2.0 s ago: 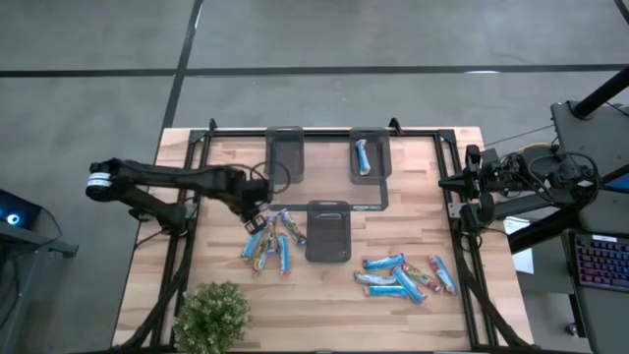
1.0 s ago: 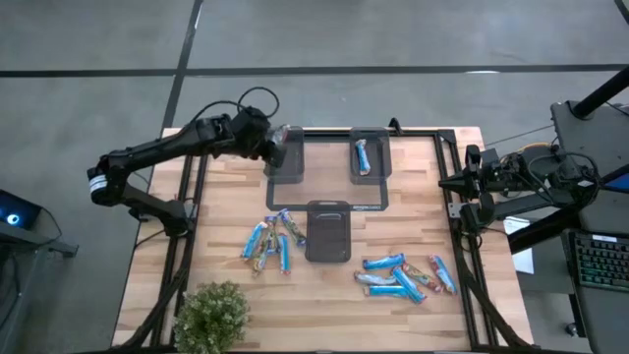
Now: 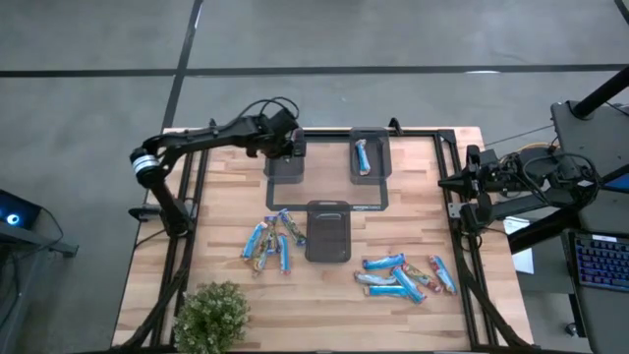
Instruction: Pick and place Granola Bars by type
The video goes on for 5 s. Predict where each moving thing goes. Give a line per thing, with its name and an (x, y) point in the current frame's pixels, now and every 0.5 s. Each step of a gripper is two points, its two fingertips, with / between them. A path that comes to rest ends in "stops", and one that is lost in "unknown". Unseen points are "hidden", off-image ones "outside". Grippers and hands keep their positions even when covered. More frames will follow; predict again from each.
blue-wrapped granola bar: (291, 141) (289, 141) (289, 159) (289, 163) (289, 163) (289, 163) (289, 163) hidden hidden hidden (289, 163)
robot's left gripper: (286, 154)/(289, 154) (283, 154)/(286, 154) (280, 153)/(288, 153) (281, 155)/(289, 154) (281, 156)/(286, 156) (285, 153)/(285, 153) (296, 131)/(296, 131) (295, 136)/(295, 136) (302, 156)/(302, 156) (302, 179)/(302, 179) (268, 186)/(268, 186)

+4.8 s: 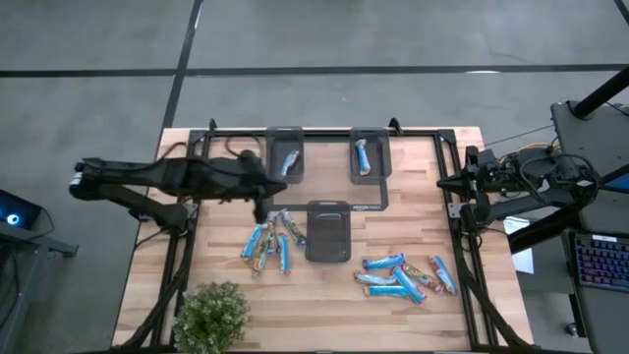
robot's left gripper: (284, 186)/(284, 186) (250, 187)/(250, 187) stops
robot's right gripper: (435, 185)/(435, 185) (432, 186)/(432, 186) (421, 194)/(421, 194) (416, 197)/(416, 197) (414, 205)/(414, 201) (404, 217)/(402, 202) (395, 231)/(393, 215) (389, 251)/(388, 234) (384, 261)/(382, 245) (388, 266)/(385, 251) (386, 269)/(383, 255)

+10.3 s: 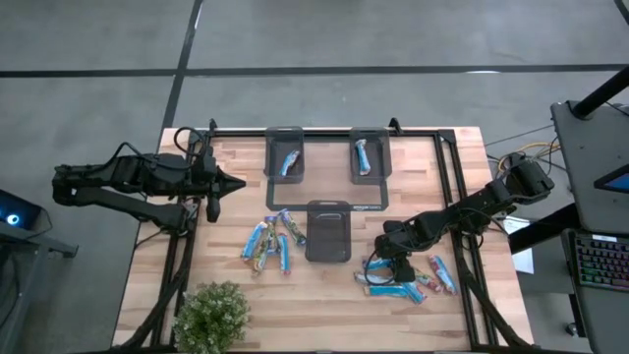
blue-wrapped granola bar: (383, 262) (382, 263) (382, 263) (382, 263) (382, 264) (381, 264) (378, 260) (368, 251) (355, 239) (343, 228) (333, 226)
robot's right gripper: (389, 269)/(387, 258) (390, 271)/(387, 260) (390, 269)/(388, 262) (389, 268)/(388, 264) (388, 268)/(387, 265) (385, 269)/(384, 265) (384, 266)/(384, 263) (374, 255)/(373, 251) (361, 241)/(360, 238) (347, 233)/(347, 230) (335, 235)/(337, 233)

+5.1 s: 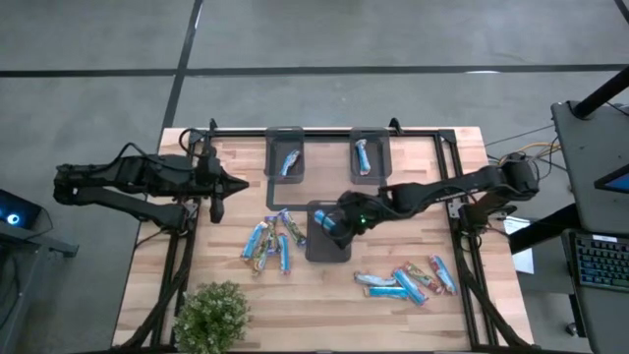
blue-wrapped granola bar: (331, 225) (331, 221) (330, 214) (326, 222) (320, 234) (316, 243) stops
robot's right gripper: (333, 233)/(335, 232) (329, 226)/(332, 226) (329, 216)/(331, 217) (330, 223)/(332, 224) (311, 236)/(316, 238) (314, 236)/(323, 237) (336, 222)/(343, 218) (356, 211)/(359, 206) (373, 205)/(373, 205) (391, 198)/(391, 198) (406, 190)/(406, 190)

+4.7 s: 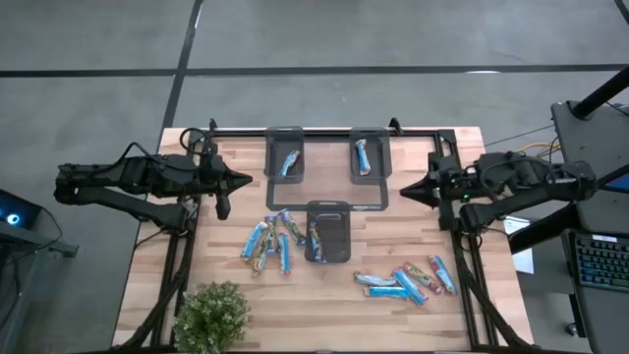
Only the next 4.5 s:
robot's left gripper: (252, 179)/(252, 179) (254, 176)/(254, 176) (253, 164)/(253, 164) (248, 171)/(248, 171) (255, 174)/(255, 174) (260, 177)/(260, 177) (260, 177)/(260, 177) (260, 180)/(260, 180) (260, 179)/(260, 179) (267, 182)/(267, 182)
robot's right gripper: (401, 193)/(401, 193) (406, 190)/(406, 190) (416, 182)/(416, 182) (421, 179)/(421, 179) (416, 182)/(416, 181) (414, 185)/(414, 185) (414, 185)/(414, 185) (413, 188)/(413, 188) stops

